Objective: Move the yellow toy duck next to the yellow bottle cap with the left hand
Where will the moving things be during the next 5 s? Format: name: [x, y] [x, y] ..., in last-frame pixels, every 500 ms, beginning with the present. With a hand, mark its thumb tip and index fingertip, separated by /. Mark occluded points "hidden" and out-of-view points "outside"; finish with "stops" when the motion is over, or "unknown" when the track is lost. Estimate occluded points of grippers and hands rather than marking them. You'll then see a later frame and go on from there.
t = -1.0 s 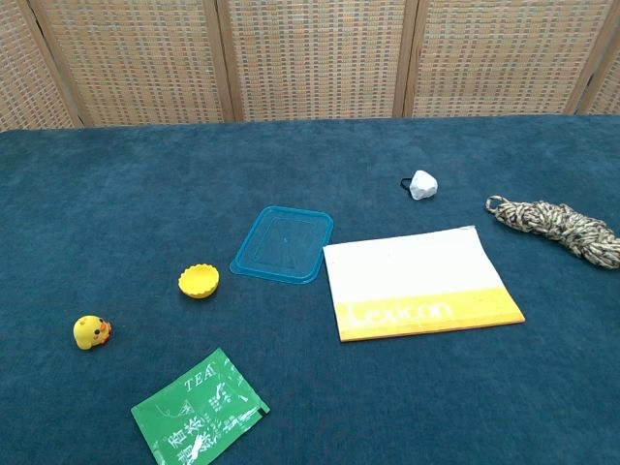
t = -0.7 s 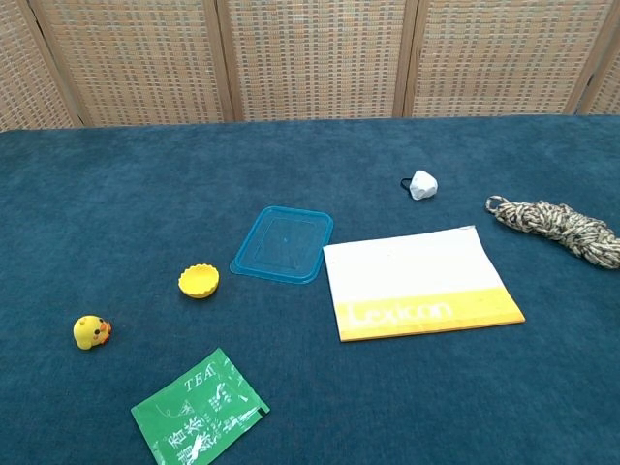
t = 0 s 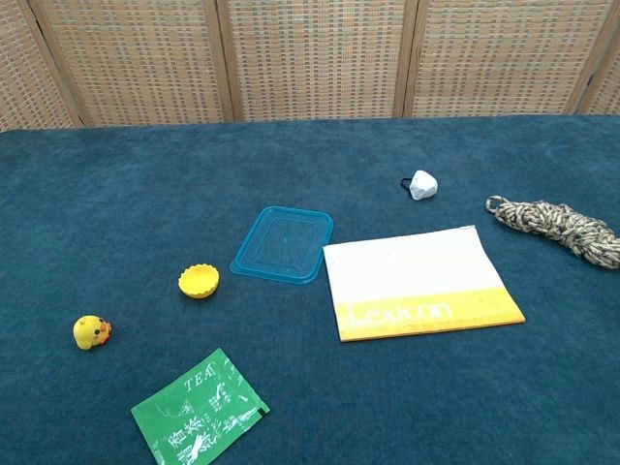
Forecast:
yellow toy duck: [92, 332] [92, 332] [92, 332] [92, 332] [92, 332] [92, 332] [92, 332] [91, 333] [88, 338] [85, 344] [89, 328]
left robot hand: outside outside outside [15, 329]/[59, 286] [26, 332]/[76, 285] [33, 340]/[89, 292] [38, 345]/[92, 300] [58, 348]/[108, 306] [63, 356]/[103, 321] [68, 358]/[98, 330] [75, 338]/[100, 314]

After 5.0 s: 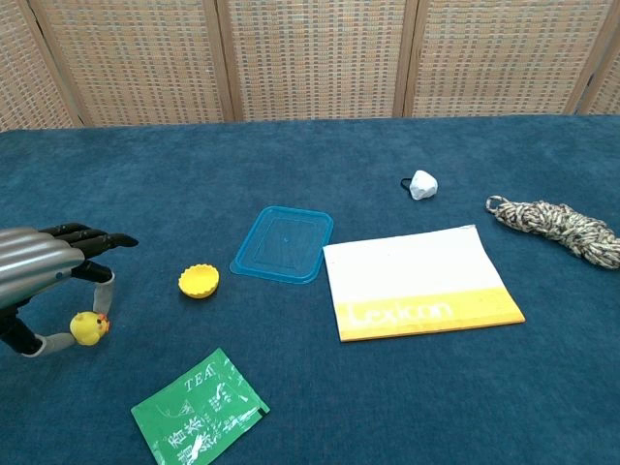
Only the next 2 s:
yellow toy duck: [89, 328] [123, 271] [190, 273] [189, 269] [197, 276]
left robot hand: [75, 338]/[100, 314] [108, 280]/[133, 259] [177, 281]/[198, 261] [176, 278]/[196, 258] [169, 277]/[216, 230]

